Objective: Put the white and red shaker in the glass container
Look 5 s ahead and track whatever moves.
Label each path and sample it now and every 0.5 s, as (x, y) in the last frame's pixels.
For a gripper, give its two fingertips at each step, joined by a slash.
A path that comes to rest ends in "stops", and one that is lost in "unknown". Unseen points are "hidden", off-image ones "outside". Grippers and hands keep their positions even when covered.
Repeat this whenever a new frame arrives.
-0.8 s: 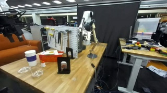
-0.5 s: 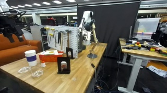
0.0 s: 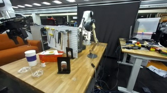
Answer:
white and red shaker: (43, 64) (43, 64) (43, 64) (43, 64) (43, 64) (43, 64) (43, 64) (43, 64) (44, 64) (43, 64) (41, 60)
gripper: (27, 43)/(18, 44) (28, 42)/(20, 43) (37, 46)/(28, 47) (42, 49)/(34, 50) (44, 51)/(36, 52) (46, 58)/(39, 58) (46, 61)/(39, 60) (47, 64)/(41, 63) (47, 65)/(43, 64) (46, 64)/(43, 64) (49, 57)/(46, 57)

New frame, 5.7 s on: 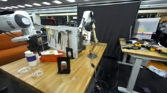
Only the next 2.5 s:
white and red shaker: (37, 55) (36, 59) (34, 62) (39, 70) stops
gripper: (40, 55)/(37, 55) (36, 60)/(32, 60) (38, 63)/(35, 63) (41, 63)/(35, 63) (44, 58)/(36, 59) (43, 50)/(36, 51)

